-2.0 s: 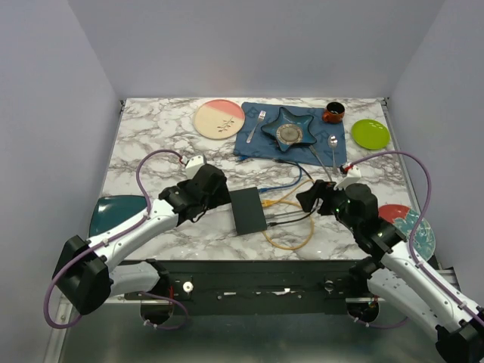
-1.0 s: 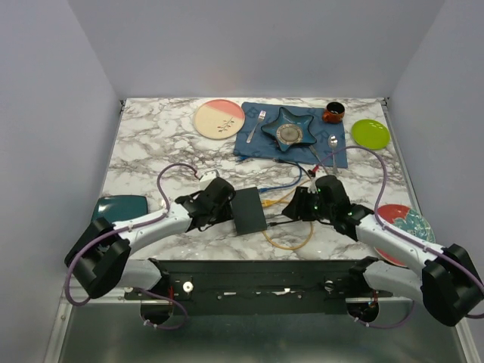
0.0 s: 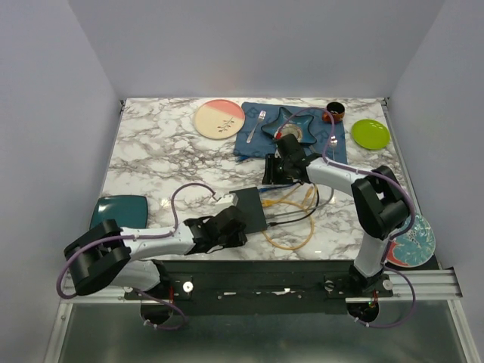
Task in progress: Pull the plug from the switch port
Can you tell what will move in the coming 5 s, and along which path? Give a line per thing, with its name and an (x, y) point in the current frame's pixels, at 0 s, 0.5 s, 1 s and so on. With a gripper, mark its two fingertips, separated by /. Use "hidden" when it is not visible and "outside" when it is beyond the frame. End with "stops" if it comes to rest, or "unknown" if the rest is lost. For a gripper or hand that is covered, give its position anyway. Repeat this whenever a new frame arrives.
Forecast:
black network switch: (248, 210) (248, 210) (244, 192) (241, 185) (240, 185) (241, 184) (241, 184) (235, 182) stops
blue ethernet cable: (277, 173) (277, 173) (295, 204) (293, 220) (293, 220) (293, 220) (291, 219) (280, 227) stops
long yellow ethernet cable: (288, 225) (288, 226) (262, 232) (235, 228) (234, 228) (234, 228) (233, 228) (218, 224) stops
short yellow ethernet cable: (295, 192) (296, 194) (280, 222) (257, 225) (257, 225) (257, 225) (256, 225) (238, 225) stops
black ethernet cable: (298, 194) (299, 194) (286, 226) (267, 234) (267, 234) (267, 234) (265, 233) (250, 233) stops
grey ethernet cable: (309, 189) (309, 191) (299, 225) (278, 238) (278, 238) (278, 238) (277, 239) (261, 241) stops
robot's left gripper: (241, 240)/(246, 239) (251, 236)/(255, 236) (236, 220)/(240, 219) (214, 202)/(218, 199) (209, 195)/(215, 192) (234, 236)/(238, 235) (230, 226)/(234, 224) (211, 216)/(215, 213) (198, 187)/(218, 176) (232, 178)/(241, 174) (228, 182)/(232, 180)
robot's right gripper: (263, 183)/(273, 183) (267, 188)/(276, 188) (265, 200)/(275, 200) (251, 208)/(261, 207) (262, 196)/(272, 195) (283, 213)/(289, 213) (265, 218)/(271, 217) (251, 219)/(258, 219) (264, 206)/(286, 206) (258, 203)/(269, 206) (251, 204)/(259, 210)

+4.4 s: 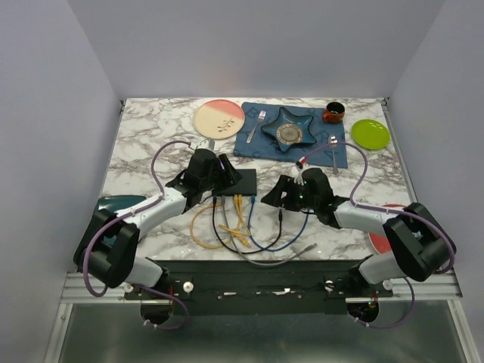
robot's left gripper: (230, 181)/(241, 176) (229, 181)/(234, 178) (227, 185)/(231, 182) (219, 176)/(229, 170) (206, 175)/(223, 163) (199, 181)/(213, 167) (211, 183)/(221, 175) (219, 187)/(225, 182) (222, 183)/(228, 178) (231, 181)/(238, 177) (231, 184)/(238, 179)
robot's right gripper: (262, 200)/(275, 203) (252, 205)/(260, 210) (251, 196)/(259, 203) (260, 182)/(276, 183) (272, 181)/(291, 185) (275, 176)/(287, 178) (264, 190)/(275, 194) (257, 198)/(263, 202) (253, 196)/(258, 200) (250, 195)/(255, 199) (251, 194)/(256, 198)

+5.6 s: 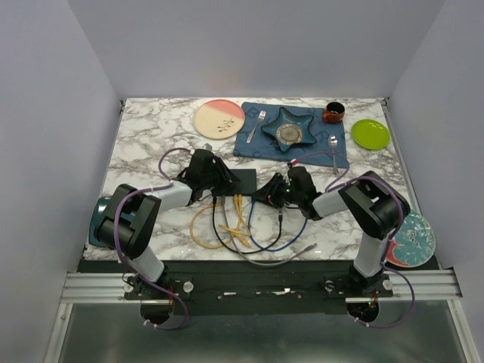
blue ethernet cable: (279, 228) (279, 228) (279, 228) (279, 228) (279, 228) (281, 229) (282, 231) (284, 233) (290, 246) (294, 212) (290, 203)
robot's left gripper: (233, 184)/(239, 180) (234, 185)/(240, 181) (239, 188)/(245, 184) (247, 191)/(253, 186) (247, 192)/(253, 188) (247, 198)/(254, 194) (249, 197)/(255, 193) (249, 196)/(255, 192) (247, 188)/(255, 182) (255, 172)/(271, 171) (259, 184)/(274, 189)
robot's right gripper: (252, 196)/(256, 199) (251, 194)/(254, 197) (253, 197)/(253, 197) (253, 197)/(253, 197) (253, 197)/(253, 197) (254, 199)/(255, 199) (255, 201)/(255, 201) (255, 203)/(255, 203) (260, 218)/(260, 218) (273, 161)/(273, 161) (275, 164)/(275, 164)

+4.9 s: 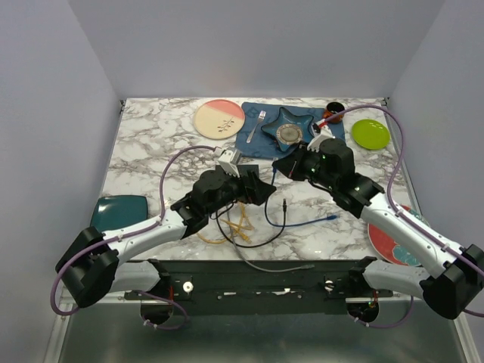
blue ethernet cable: (292, 204) (284, 200) (246, 154) (162, 128) hidden (129, 169) stops
long yellow ethernet cable: (219, 219) (219, 219) (219, 219) (219, 219) (219, 219) (219, 219) (221, 219) (226, 220) stops
robot's left gripper: (258, 182)/(275, 187) (271, 192)/(271, 192) (240, 141)/(240, 141) (157, 112)/(157, 112) (130, 147)/(138, 125) (198, 159)/(212, 147) (214, 179)/(226, 171) (217, 184)/(228, 176) (214, 186)/(229, 178) (233, 175)/(245, 169) (237, 178)/(248, 173)
robot's right gripper: (275, 164)/(275, 164) (273, 164)/(276, 164) (296, 158)/(312, 161) (296, 178)/(312, 180) (292, 181)/(308, 184) (272, 192)/(285, 194) (254, 200)/(263, 203) (246, 197)/(253, 200) (252, 194)/(260, 198) (253, 195)/(259, 200) (252, 193)/(256, 197)

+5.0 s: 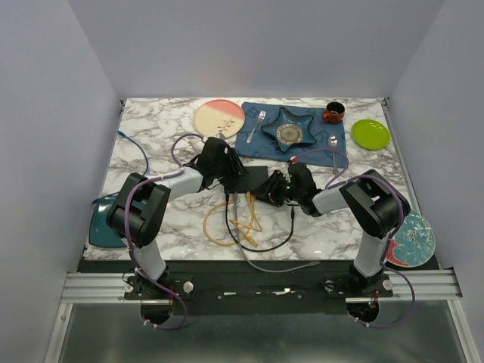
long yellow ethernet cable: (229, 221) (230, 220) (230, 219) (230, 219) (231, 219) (229, 216) (245, 216) (259, 215) (259, 214) (259, 216) (251, 198)
robot's left gripper: (237, 178)/(248, 173) (238, 177)/(247, 173) (238, 177)/(247, 173) (239, 187)/(248, 182) (245, 193)/(254, 188) (246, 188)/(255, 183) (239, 170)/(251, 163) (225, 158)/(242, 151) (261, 183)/(278, 193) (285, 206)/(287, 208) (287, 181)/(287, 181)
robot's right gripper: (252, 193)/(256, 197) (252, 190)/(255, 193) (253, 191)/(253, 192) (253, 191)/(254, 192) (254, 191)/(254, 192) (255, 197)/(255, 197) (269, 183)/(269, 184) (292, 182)/(292, 182) (288, 175)/(288, 175) (286, 181)/(287, 181) (293, 180)/(303, 180)

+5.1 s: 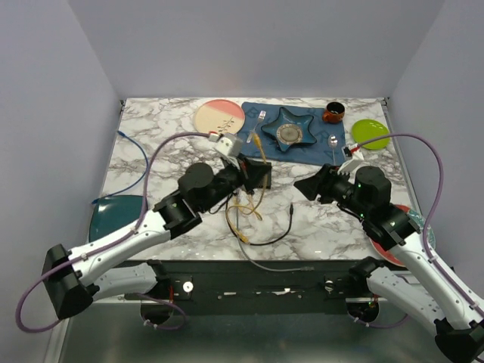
long yellow ethernet cable: (249, 191) (215, 166) (219, 162) (205, 202) (177, 177) (145, 154) (129, 166) (123, 171) stops
short yellow ethernet cable: (243, 215) (233, 208) (234, 204) (232, 216) (231, 218) (231, 218) (231, 218) (231, 218) (231, 218) (232, 218) (235, 220)
robot's left gripper: (270, 164)/(270, 164) (222, 131)/(222, 131) (227, 133)/(227, 133) (219, 189)/(219, 189) (193, 157)/(193, 157) (140, 120)/(140, 120) (128, 120)/(144, 102) (209, 147)/(218, 142) (225, 164)/(226, 163) (227, 174)/(228, 174) (227, 183)/(227, 183)
robot's right gripper: (296, 182)/(306, 183) (296, 186)/(306, 187) (296, 191)/(306, 191) (293, 191)/(303, 192) (292, 190)/(301, 191) (288, 191)/(298, 191) (279, 193)/(289, 193) (272, 191)/(281, 192) (258, 194)/(264, 197) (255, 192)/(261, 195) (259, 195)/(265, 198)

